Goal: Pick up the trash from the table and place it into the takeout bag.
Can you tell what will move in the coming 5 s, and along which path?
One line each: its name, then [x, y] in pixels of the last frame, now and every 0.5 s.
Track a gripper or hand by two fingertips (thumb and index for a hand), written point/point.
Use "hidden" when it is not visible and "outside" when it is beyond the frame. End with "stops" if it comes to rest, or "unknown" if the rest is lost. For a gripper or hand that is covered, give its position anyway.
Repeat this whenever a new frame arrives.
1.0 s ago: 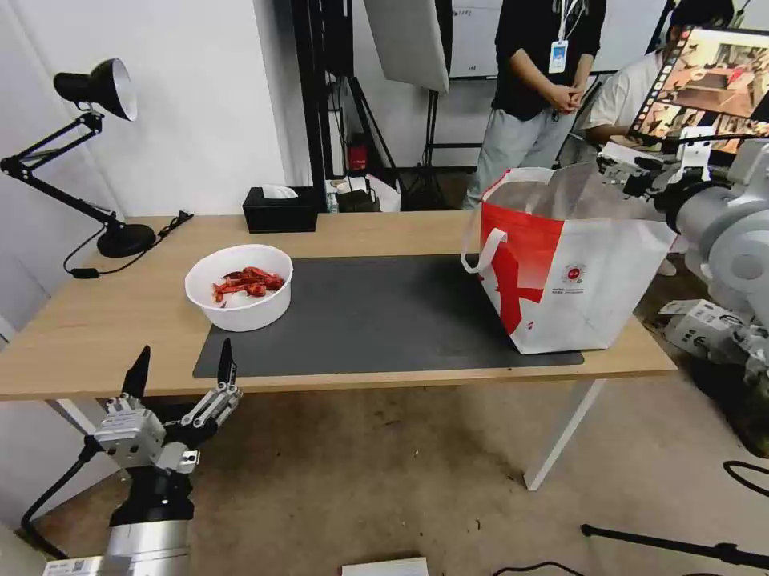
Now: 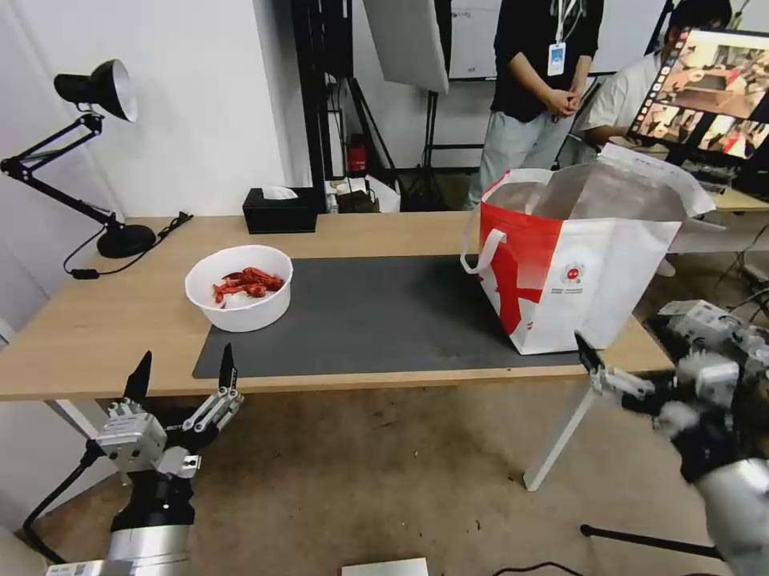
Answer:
white bowl with crayfish shells: [239, 287] [239, 287] [239, 287] [239, 287] [239, 287] [238, 287] [240, 289] [278, 274] [316, 260] [353, 245] [454, 185]
hand on the left: [576, 96]/[572, 114] [573, 99]/[569, 117] [561, 104]/[557, 122] [540, 121]/[534, 139] [479, 161]/[472, 172] [475, 162]/[469, 174] [463, 162]/[458, 173] [463, 162]/[458, 172] [463, 161]/[458, 172] [464, 161]/[458, 172] outside
hand on the right: [568, 96]/[559, 114] [566, 99]/[555, 117] [554, 104]/[545, 121] [546, 115]/[541, 130] [549, 131]/[553, 142] outside outside outside outside outside outside
robot's left gripper: [146, 357]/[228, 347] [148, 359]/[230, 349] [151, 342]/[224, 330] [175, 284]/[232, 277] [162, 269]/[213, 267] [173, 290]/[221, 289] [189, 291]/[211, 290] [202, 290]/[202, 290] [215, 271]/[215, 271] [303, 215]/[304, 215] [403, 142]/[403, 142]
robot's right gripper: [650, 312]/[576, 325] [641, 348]/[567, 356] [600, 346]/[532, 356] [595, 357]/[529, 366] [596, 361]/[531, 370] [590, 362]/[527, 370] [590, 364]/[528, 371] [590, 366]/[528, 371] [591, 368]/[530, 374] [594, 376]/[533, 380] [599, 379]/[538, 382]

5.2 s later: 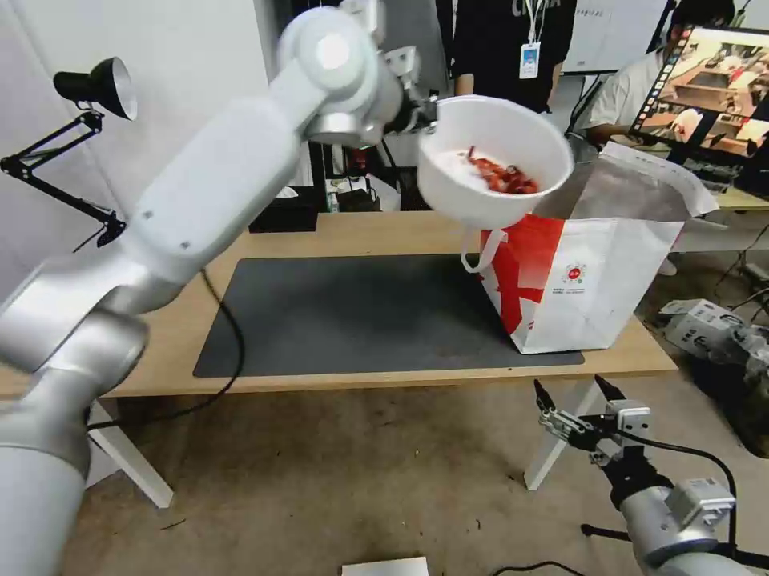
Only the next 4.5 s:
white bowl with crayfish shells: [494, 161] [570, 138] [579, 160] [589, 183] hidden hidden hidden hidden hidden hidden
hand on the left: outside [472, 155]/[466, 166] outside outside outside [464, 157]/[458, 169] [463, 160]/[458, 170] [460, 163]/[455, 174] [464, 167]/[459, 178] [475, 173]/[469, 184]
robot's left gripper: [431, 129]/[431, 129] [499, 112]/[499, 112] [518, 122]/[518, 122] [529, 152]/[531, 152] [512, 150]/[554, 149] [413, 135]/[474, 132] [204, 235]/[271, 237] [172, 369]/[247, 361] [175, 365]/[250, 357] [173, 361]/[249, 353]
robot's right gripper: [599, 379]/[537, 383] [601, 383]/[539, 386] [603, 385]/[541, 387] [604, 383]/[541, 386] [599, 382]/[538, 384] [603, 367]/[540, 369] [612, 344]/[545, 348] [646, 325]/[564, 331] stops

